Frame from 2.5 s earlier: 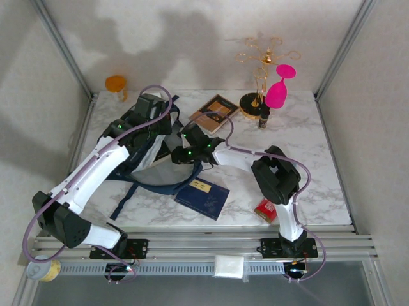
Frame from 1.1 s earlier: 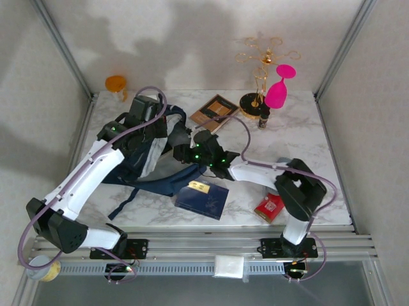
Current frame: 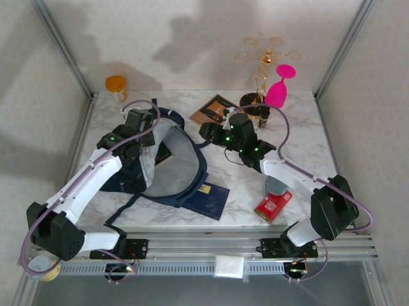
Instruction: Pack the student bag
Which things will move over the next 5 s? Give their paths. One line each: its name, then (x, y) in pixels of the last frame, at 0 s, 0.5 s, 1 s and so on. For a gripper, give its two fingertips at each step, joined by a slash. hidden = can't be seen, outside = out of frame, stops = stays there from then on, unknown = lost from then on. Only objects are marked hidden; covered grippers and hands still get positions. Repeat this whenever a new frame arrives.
navy backpack: (153, 157) (145, 159) (141, 161) stops
orange and black paperback book: (214, 114) (214, 114) (214, 114) (214, 113) (217, 120) (223, 135) (231, 152) stops
robot's left gripper: (140, 133)/(140, 133) (146, 144)/(155, 141) (169, 146)/(179, 142) (171, 146)/(181, 142) (174, 150)/(185, 146) (194, 155)/(206, 151) (214, 156)/(224, 153) (210, 161)/(221, 159) stops
robot's right gripper: (200, 129)/(209, 132) (210, 131)/(222, 139) (211, 127)/(220, 134) (215, 127)/(217, 129) (223, 133)/(224, 133) (237, 152)/(237, 152) (241, 160)/(252, 164) (237, 161)/(248, 166) (236, 159)/(244, 163) (236, 155)/(243, 158) (238, 161)/(247, 165)

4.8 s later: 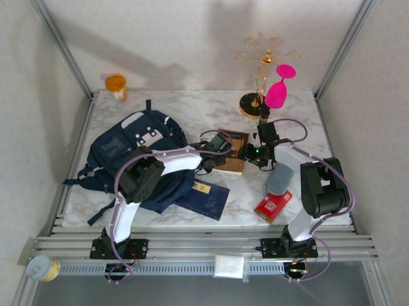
orange and black paperback book: (230, 152) (231, 152) (230, 151) (227, 149) (217, 142) (208, 136) (202, 132) (202, 131) (210, 131) (209, 131) (217, 134)
robot's left gripper: (209, 160)/(220, 158) (210, 160)/(220, 158) (210, 160)/(220, 158) (204, 158)/(218, 155) (175, 149)/(192, 139) (184, 145)/(195, 136) (190, 139)/(195, 131) (194, 137)/(195, 136) (203, 138)/(204, 137) (201, 137)/(203, 136) (191, 143)/(199, 140)
robot's right gripper: (240, 157)/(250, 161) (236, 159)/(243, 161) (241, 158)/(242, 159) (239, 152)/(239, 152) (233, 136)/(233, 136) (218, 131)/(218, 132) (216, 134)/(216, 134) (219, 139)/(221, 140) (217, 142)/(222, 149) (220, 141)/(223, 144) (232, 143)/(232, 143)

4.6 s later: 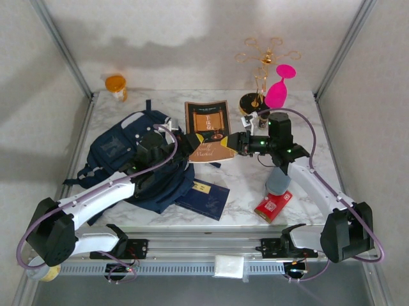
orange and black paperback book: (209, 131) (219, 135) (229, 138) (229, 142) (194, 151) (158, 161) (149, 162) (148, 161) (146, 158) hidden hidden
robot's left gripper: (200, 138)/(202, 137) (184, 144)/(194, 141) (174, 169)/(186, 169) (177, 163)/(177, 163) (163, 123)/(163, 123) (162, 118)/(162, 118) (157, 116)/(157, 116) (158, 117)/(159, 117) (159, 118)/(159, 117) (160, 128)/(161, 128) (174, 162)/(183, 159)
robot's right gripper: (222, 143)/(223, 144) (240, 141)/(240, 142) (245, 149)/(246, 150) (244, 150)/(245, 151) (211, 166)/(212, 166) (165, 165)/(166, 165) (163, 157)/(172, 158) (163, 182)/(167, 181) (155, 168)/(157, 167) (169, 162)/(175, 160) (212, 165)/(221, 165)

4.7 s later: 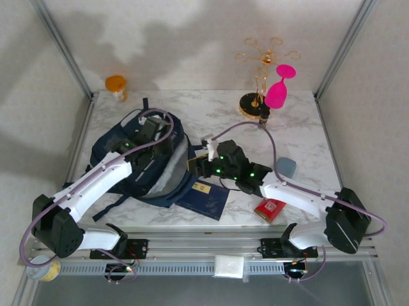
blue book with yellow label: (202, 197) (202, 197) (202, 197) (202, 197) (202, 197) (202, 197) (202, 197) (202, 197) (203, 198) (204, 198) (211, 191)
robot's left gripper: (161, 142)/(168, 140) (180, 186)/(190, 182) (188, 213)/(200, 204) (192, 213)/(203, 205) (193, 212)/(205, 206) (194, 211)/(204, 207) (194, 211)/(204, 207) (193, 211)/(202, 207) (194, 211)/(202, 206) (194, 211)/(202, 206) (194, 211)/(205, 204)
robot's right gripper: (188, 163)/(194, 160) (218, 172)/(228, 172) (213, 181)/(226, 181) (213, 183)/(225, 183) (217, 189)/(226, 189) (220, 188)/(228, 189) (215, 180)/(225, 180) (212, 188)/(221, 188) (214, 188)/(220, 188) (220, 190)/(222, 190) (225, 187)/(225, 187)

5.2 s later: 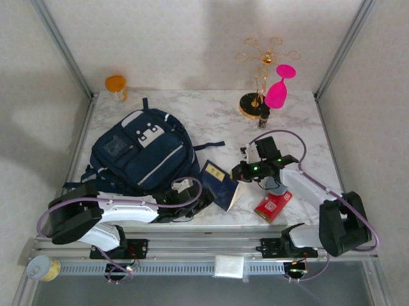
blue book with yellow label: (216, 186) (217, 177) (218, 167) (218, 158) (213, 154) (207, 149) (205, 147) (207, 149) (210, 151) stops
robot's left gripper: (199, 205)/(211, 196) (199, 174)/(208, 159) (202, 159)/(205, 144) (207, 156)/(210, 140) (206, 156)/(208, 139) (202, 146)/(202, 137) (204, 148)/(205, 140) (207, 153)/(210, 145) (209, 156)/(212, 148) (210, 157)/(213, 150) (213, 156)/(216, 148)
robot's right gripper: (231, 177)/(231, 177) (232, 152)/(233, 152) (228, 142)/(228, 142) (227, 143)/(227, 143) (222, 138)/(222, 138) (227, 147)/(227, 147) (229, 146)/(229, 146) (229, 148)/(229, 148) (232, 144)/(232, 144) (229, 142)/(238, 149) (220, 152)/(226, 161)

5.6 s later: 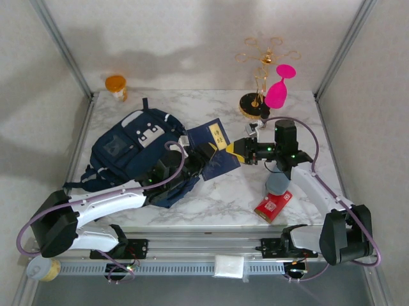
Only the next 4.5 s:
blue book with yellow label: (213, 149) (214, 147) (216, 146) (221, 142) (226, 138) (228, 150) (228, 156) (227, 158) (225, 159) (204, 167)
robot's left gripper: (211, 155)/(215, 147) (212, 155)/(217, 148) (210, 157)/(217, 146) (202, 158)/(211, 145) (183, 159)/(197, 147) (166, 164)/(186, 165) (176, 171)/(192, 175) (179, 170)/(190, 173) (180, 164)/(180, 164) (170, 137)/(170, 137)
robot's right gripper: (227, 150)/(228, 155) (224, 156)/(225, 157) (226, 154)/(226, 154) (231, 147)/(231, 148) (235, 143)/(236, 144) (237, 160)/(237, 160) (237, 161)/(238, 162) (237, 162)/(237, 163) (234, 164)/(235, 165) (217, 170)/(218, 171)

